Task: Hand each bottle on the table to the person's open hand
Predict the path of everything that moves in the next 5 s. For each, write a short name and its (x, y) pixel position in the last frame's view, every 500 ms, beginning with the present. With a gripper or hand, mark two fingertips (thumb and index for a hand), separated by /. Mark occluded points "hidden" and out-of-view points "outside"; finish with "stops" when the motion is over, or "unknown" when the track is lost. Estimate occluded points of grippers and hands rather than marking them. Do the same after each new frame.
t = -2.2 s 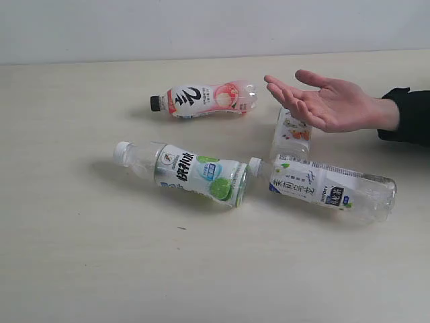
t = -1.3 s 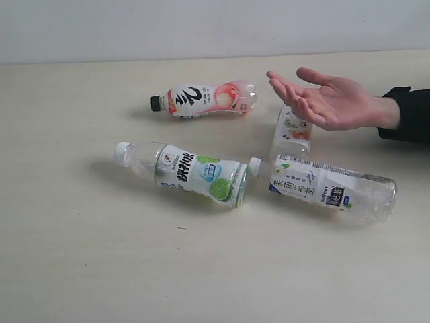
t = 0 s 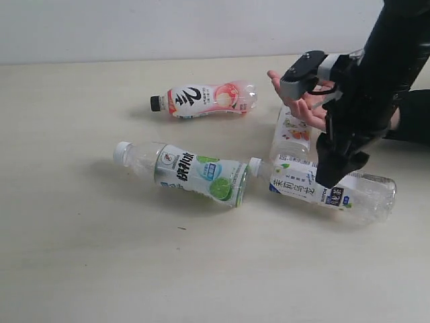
clear oolong tea bottle with white label: (326, 188) (325, 189) (324, 189) (324, 190) (323, 191) (325, 193) (334, 198) (357, 156) (381, 114) (368, 96) (330, 94)
robot's right gripper: (323, 184)/(338, 157) (324, 191)/(336, 158) (318, 209)/(330, 178) (314, 209)/(327, 178) (312, 213)/(325, 183) (314, 219)/(325, 191) (324, 229)/(336, 202) (336, 199)/(362, 174) (344, 152)/(381, 130) (349, 82)/(401, 71) (294, 100)/(336, 92)

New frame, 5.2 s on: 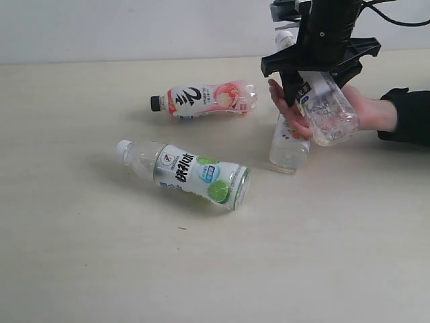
clear oolong tea bottle with white label: (314, 93) (314, 94) (314, 95) (316, 94) (315, 95) (314, 95) (322, 85) (350, 42) hidden hidden hidden
person's hand: (298, 77)/(269, 81) (298, 77)/(271, 80) (299, 77)/(272, 79) (300, 77)/(273, 78) (300, 77)/(273, 79) (302, 76)/(272, 81) (315, 59)/(280, 67) (351, 4)/(316, 23) outside outside outside
robot's right gripper: (288, 103)/(327, 95) (287, 106)/(326, 99) (287, 106)/(326, 99) (288, 106)/(326, 98) (288, 106)/(329, 97) (284, 107)/(338, 94) (290, 74)/(349, 60) outside outside stops

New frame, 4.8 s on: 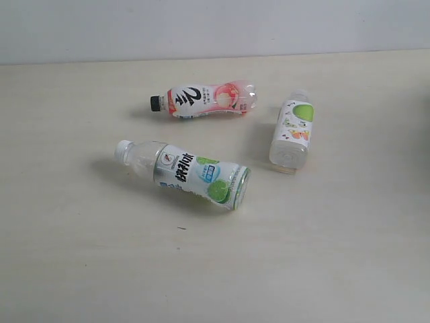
person's hand: outside outside (378, 0)/(330, 0) (319, 33)/(279, 44) (304, 44)/(265, 58) (305, 49)/(264, 62) (306, 51)/(263, 64) (306, 51)/(265, 62) (306, 51)/(265, 62) (306, 52)/(265, 64) (307, 53)/(265, 66)
robot's right gripper: outside outside outside outside outside outside outside (335, 116)/(340, 114) (256, 152)/(286, 133) (175, 159)/(195, 119) (182, 179)/(196, 139)

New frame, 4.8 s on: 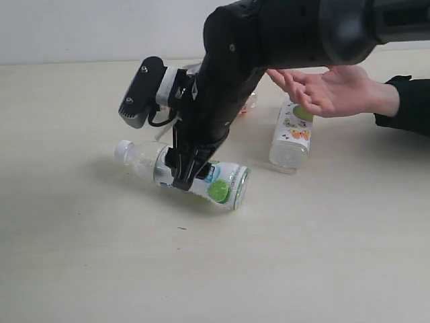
clear bottle with lime label: (185, 174) (185, 174) (206, 127) (227, 80) (249, 46) (279, 62) (310, 78) (333, 73) (385, 23) hidden hidden
person's hand: (306, 52)/(265, 65) (307, 54)/(266, 67) (311, 56)/(272, 70) (314, 58)/(278, 74) (317, 60)/(282, 76) (317, 61)/(279, 73) (316, 62)/(276, 71) (325, 54)/(285, 60) (371, 15)/(336, 17) outside outside
robot's right gripper: (177, 176)/(192, 135) (182, 185)/(196, 146) (187, 200)/(200, 163) (182, 175)/(197, 142) (249, 39)/(289, 13) (310, 86)/(347, 74) (298, 94)/(332, 83) (288, 96)/(343, 77) outside outside outside

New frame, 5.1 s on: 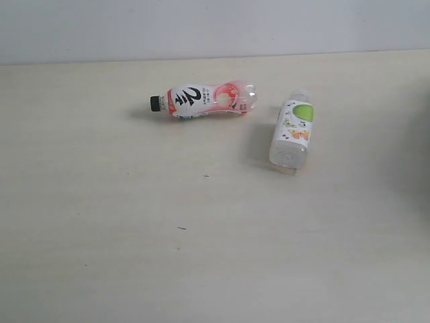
person's hand: outside outside outside outside outside (395, 4)/(351, 9) (322, 23)/(277, 44) (320, 26)/(276, 46) (320, 26)/(277, 45) stops
robot's right gripper: outside outside outside outside outside outside outside outside (356, 125)/(356, 125) (276, 165)/(307, 166) (269, 131)/(308, 145)

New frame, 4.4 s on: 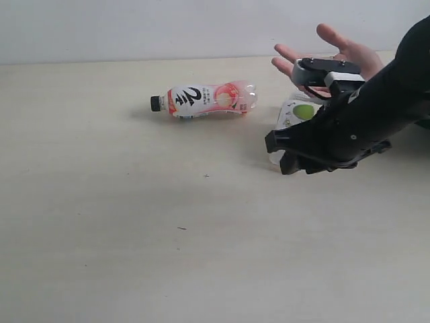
clear bottle with butterfly label: (292, 132) (292, 132) (292, 132) (294, 131) (299, 130) (299, 128) (297, 125) (294, 119) (286, 96) (306, 47) (350, 38)
person's hand: (319, 27)/(275, 46) (317, 26)/(274, 44) (316, 25)/(273, 41) (314, 24)/(272, 39) (313, 23)/(272, 36) (316, 20)/(274, 31) (320, 14)/(279, 24) (325, 8)/(286, 14) (322, 14)/(282, 21) (317, 22)/(277, 32) (320, 22)/(277, 34)
robot's right gripper: (282, 169)/(305, 168) (269, 135)/(308, 147) (272, 126)/(310, 140) (291, 121)/(337, 128) (278, 128)/(326, 137) (277, 130)/(323, 135) (280, 128)/(317, 131) (272, 123)/(311, 122) (262, 100)/(303, 94) (271, 46)/(317, 37) (336, 26)/(384, 21)

